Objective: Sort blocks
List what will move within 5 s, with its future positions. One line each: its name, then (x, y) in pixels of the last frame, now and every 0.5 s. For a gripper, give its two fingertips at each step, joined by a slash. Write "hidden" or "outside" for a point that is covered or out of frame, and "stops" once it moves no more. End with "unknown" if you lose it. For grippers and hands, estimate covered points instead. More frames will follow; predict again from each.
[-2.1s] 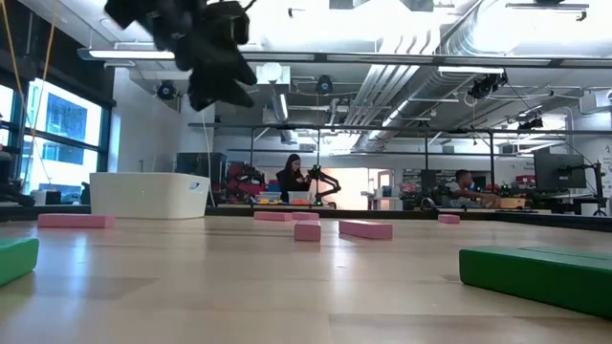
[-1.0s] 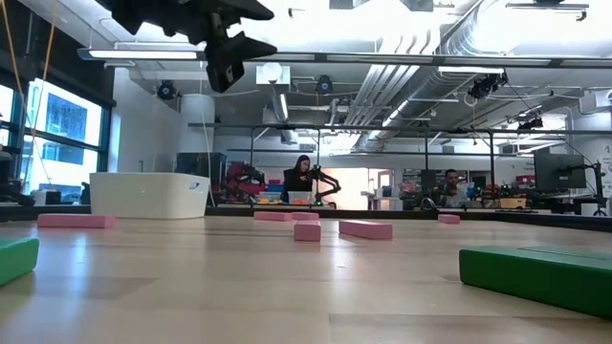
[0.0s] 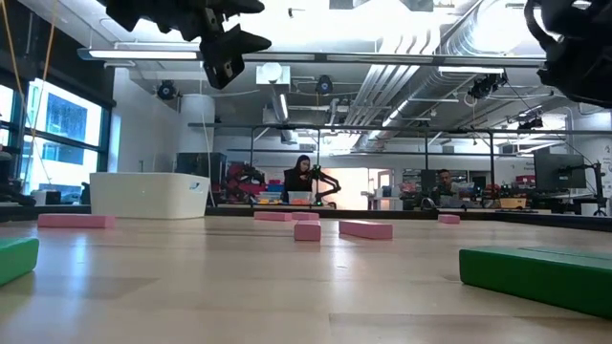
robot's left gripper: (267, 39)/(261, 7) (268, 40)/(261, 8) (268, 41)/(262, 8) (268, 41)/(262, 8) (271, 43)/(266, 12) (271, 45)/(267, 13) (271, 44)/(267, 12) (273, 41)/(269, 10) (273, 41)/(269, 10) (273, 41)/(269, 9) (278, 51)/(276, 23)
robot's right gripper: outside outside outside (558, 258)/(558, 258) (546, 206)/(546, 206) (610, 173)/(610, 173) (561, 191)/(561, 191) (530, 210)/(555, 208) (541, 245)/(582, 244) (550, 207)/(553, 207) outside

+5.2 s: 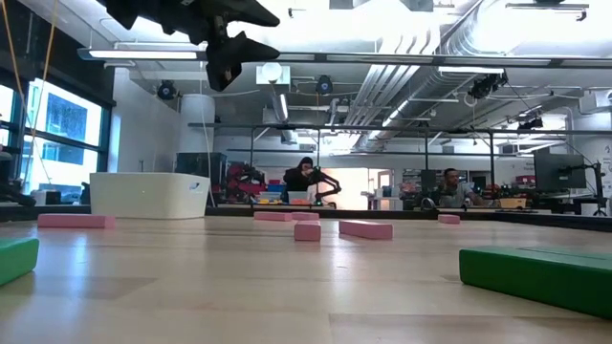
green block: (11, 261) (11, 261) (11, 261) (11, 261) (11, 261) (11, 261) (11, 261) (11, 261) (103, 119) (210, 28) (254, 13)
robot's left gripper: (277, 51)/(277, 22) (276, 50)/(278, 20) outside outside outside outside (22, 159)/outside (33, 272)/outside (53, 139)/(6, 130) (245, 3)/outside (260, 16)/(257, 11)
robot's right gripper: outside outside outside outside/(609, 50) outside/(547, 44) outside outside outside outside outside outside/(292, 24)

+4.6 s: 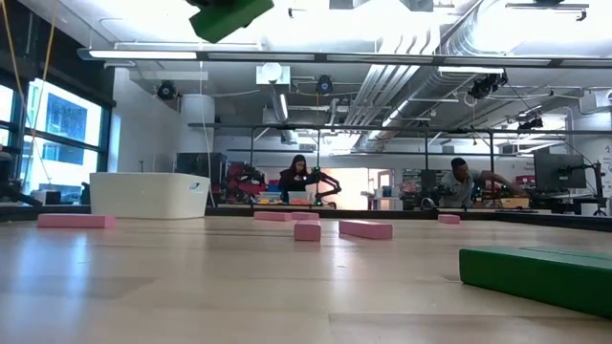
green block: (231, 14) (260, 12) (220, 16) hidden hidden hidden hidden hidden hidden hidden hidden
robot's left gripper: (243, 10)/(236, 2) (267, 5)/outside (230, 14)/(225, 10) outside outside outside outside outside stops
robot's right gripper: outside (250, 0)/(290, 26) outside outside outside outside outside outside outside outside (562, 178)/(562, 179)

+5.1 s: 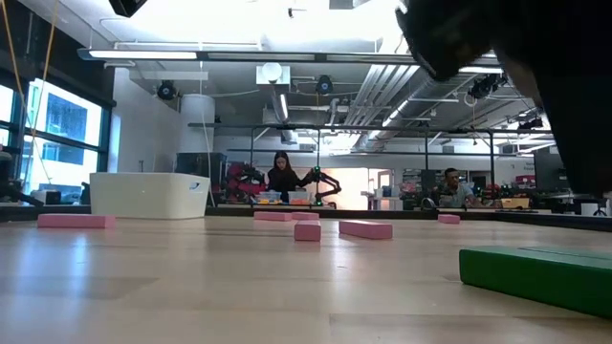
robot's right gripper: (567, 200)/(567, 200) (584, 247)/(584, 247) outside outside outside outside outside outside outside outside (542, 10)/outside

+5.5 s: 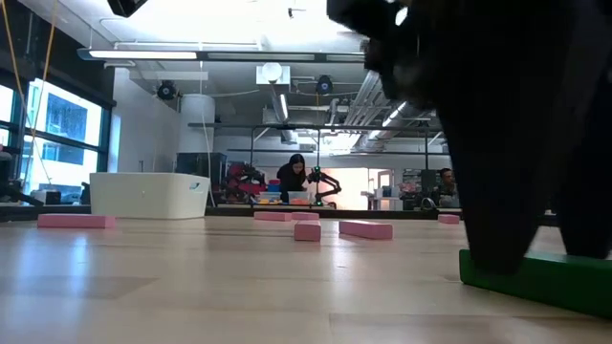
green block: (545, 279) (557, 235) (602, 60) hidden hidden hidden hidden hidden hidden hidden hidden
pink block: (76, 221) (76, 221) (76, 221) (76, 221) (76, 221) (76, 221) (76, 221) (76, 221) (121, 203) (162, 174) (179, 151)
robot's left gripper: outside outside outside outside outside (170, 101)/(167, 77) (79, 184)/(65, 180) (73, 211)/(58, 209) (93, 220)/(92, 220) (199, 143)/(201, 144) (177, 152)/(183, 153)
robot's right gripper: (500, 261)/(566, 263) (557, 328)/(580, 322) outside outside outside outside (332, 23)/(358, 55) (300, 47)/(317, 73) (301, 44)/(311, 69) (291, 32)/(301, 57) outside/(281, 14)

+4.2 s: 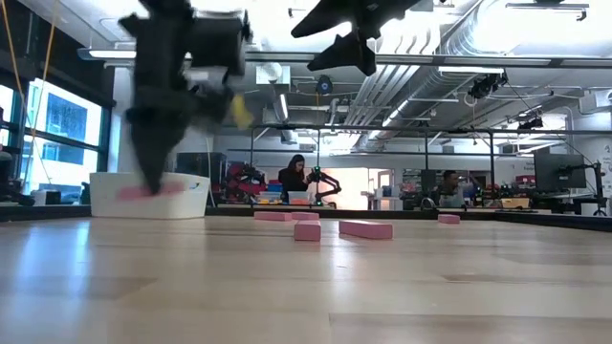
pink block: (150, 191) (171, 162) hidden hidden hidden hidden hidden hidden hidden hidden hidden
pink block: (307, 230) (307, 230) (307, 230) (307, 230) (307, 230) (307, 230) (295, 229) (244, 225) (209, 222) (202, 222) (202, 222)
robot's left gripper: (148, 191)/(149, 190) (186, 145)/(188, 145) (176, 153)/(186, 154) (232, 138)/(237, 128) (270, 197)/(294, 183) (310, 192)/(317, 187) (311, 214)/(311, 214) (240, 222)/(240, 222) (216, 174)/(216, 174) (192, 192)/(201, 189) (190, 222)/(204, 221)
robot's right gripper: (300, 44)/(310, 68) (282, 8)/(290, 38) outside/(280, 9) outside outside outside outside outside outside outside outside

